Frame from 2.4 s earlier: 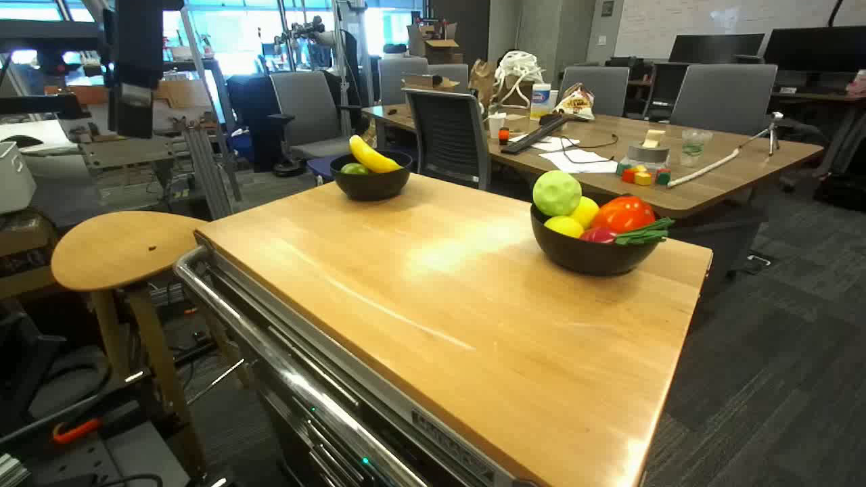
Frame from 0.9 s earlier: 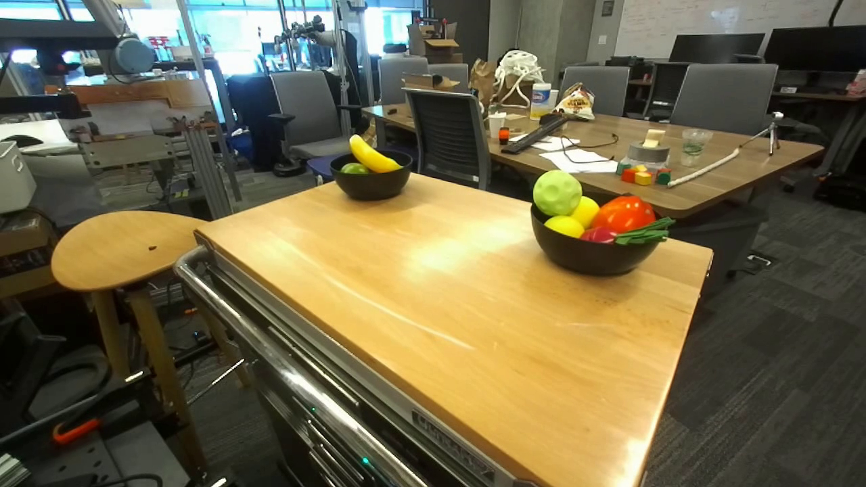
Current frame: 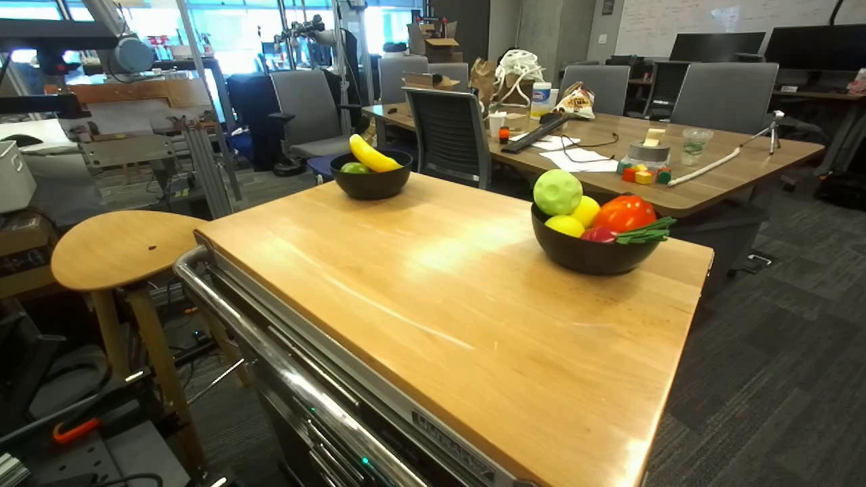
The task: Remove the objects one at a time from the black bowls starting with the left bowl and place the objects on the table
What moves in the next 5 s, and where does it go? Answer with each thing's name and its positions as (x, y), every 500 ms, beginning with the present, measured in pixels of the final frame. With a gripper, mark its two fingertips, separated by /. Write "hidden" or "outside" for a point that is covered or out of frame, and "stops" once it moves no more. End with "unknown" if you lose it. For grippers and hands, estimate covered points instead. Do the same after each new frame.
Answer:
gripper: outside outside outside/(198, 20) (246, 4)/(194, 30) (290, 28)/(217, 39) (307, 38)/(238, 50) (365, 85)/(310, 95) (357, 133)/(306, 128) (380, 121)/(332, 125) (368, 112)/(325, 118) (380, 114)/(339, 128)

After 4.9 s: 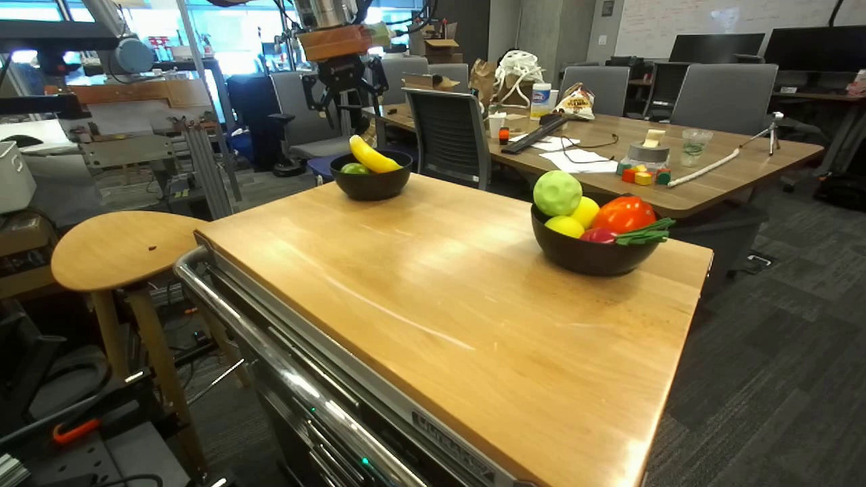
gripper: (377, 115)/(335, 128) (386, 107)/(347, 125) (380, 140)/(339, 151) (380, 145)/(345, 153) (378, 151)/(362, 155) (379, 150)/(363, 154) (340, 120)/(338, 120) (350, 116)/(338, 122) (383, 92)/(352, 112) (394, 129)/(357, 145) (392, 145)/(355, 157)

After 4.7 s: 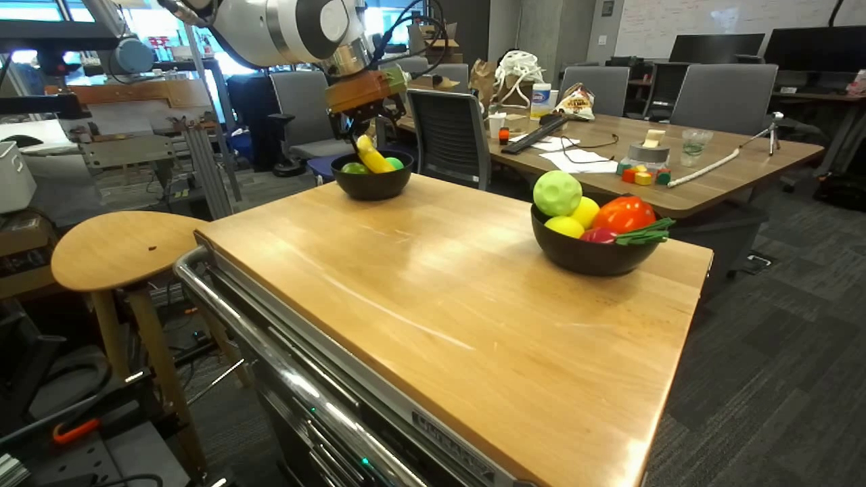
yellow banana: (374, 157) (374, 157) (375, 156) (357, 131) (320, 179) (297, 211) (288, 221) stops
gripper: (395, 135)/(358, 150) (391, 149)/(355, 160) (381, 160)/(367, 164) (359, 142)/(357, 143) (312, 180)/(309, 181) (297, 241)/(292, 243) (282, 201)/(250, 211) (302, 76)/(252, 90) (309, 79)/(259, 91) (343, 59)/(291, 60) (362, 88)/(312, 83)

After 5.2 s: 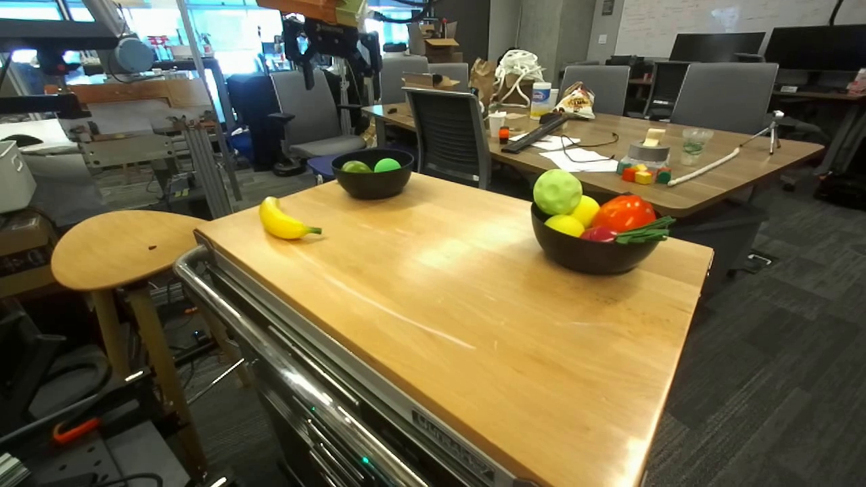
dark green avocado: (357, 173) (357, 173) (357, 173) (356, 171) (351, 159) (346, 148) (319, 141) (291, 155) (317, 182) (330, 196) (331, 203)
bright green ball: (387, 170) (387, 170) (387, 170) (386, 171) (382, 172) (377, 173) (371, 174) stops
gripper: (362, 99)/(314, 91) (369, 135)/(332, 119) (374, 155)/(344, 137) (370, 171)/(343, 153) (375, 188)/(353, 173) (380, 184)/(358, 170) (330, 136)/(299, 128) (308, 164)/(268, 161) (343, 188)/(303, 190) (357, 186)/(306, 190) (363, 145)/(313, 153)

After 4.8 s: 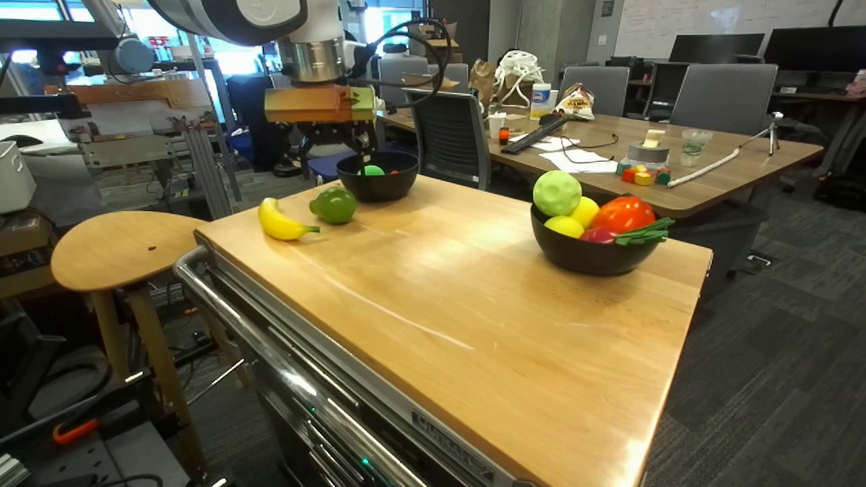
black bowl: (377, 176) (377, 176) (377, 176) (378, 176) (380, 176) (385, 175) (394, 170) (394, 166) (383, 172) (371, 177) (371, 177)
small red fruit: (394, 177) (394, 177) (394, 177) (394, 177) (396, 177) hidden hidden hidden hidden hidden (357, 179)
gripper: (361, 175)/(310, 180) (370, 110)/(323, 120) (375, 116)/(329, 126) (397, 134)/(353, 144) (407, 164)/(366, 175) (409, 174)/(369, 186) (403, 181)/(378, 188) (400, 182)/(392, 184) (381, 182)/(373, 183) (369, 172)/(337, 172) (381, 151)/(342, 150)

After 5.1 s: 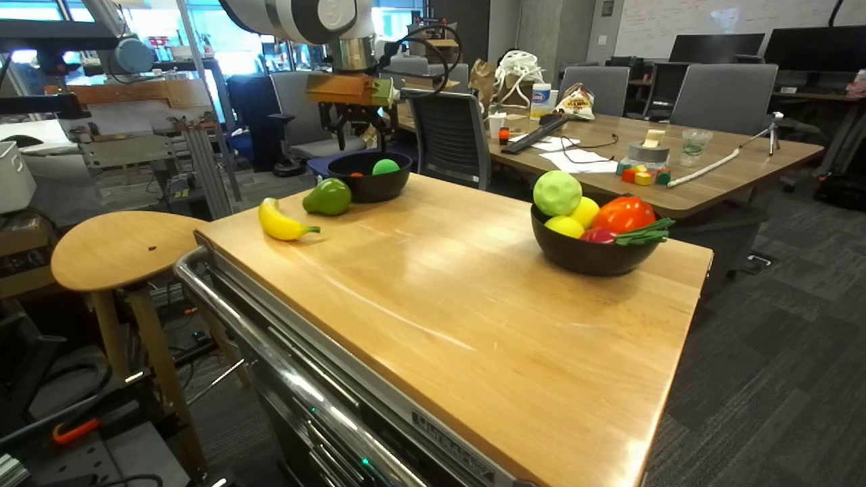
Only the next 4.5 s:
bright green ball: (386, 170) (386, 170) (386, 170) (382, 167) (369, 161) (375, 159) (387, 157) (393, 190) (394, 221) (394, 226)
gripper: (383, 150)/(344, 149) (396, 159)/(360, 159) (402, 171)/(368, 171) (400, 176)/(378, 177) (386, 172)/(363, 174) (377, 119)/(351, 126) (408, 129)/(376, 135) (407, 198)/(375, 202) (415, 222)/(377, 230) (389, 157)/(337, 170)

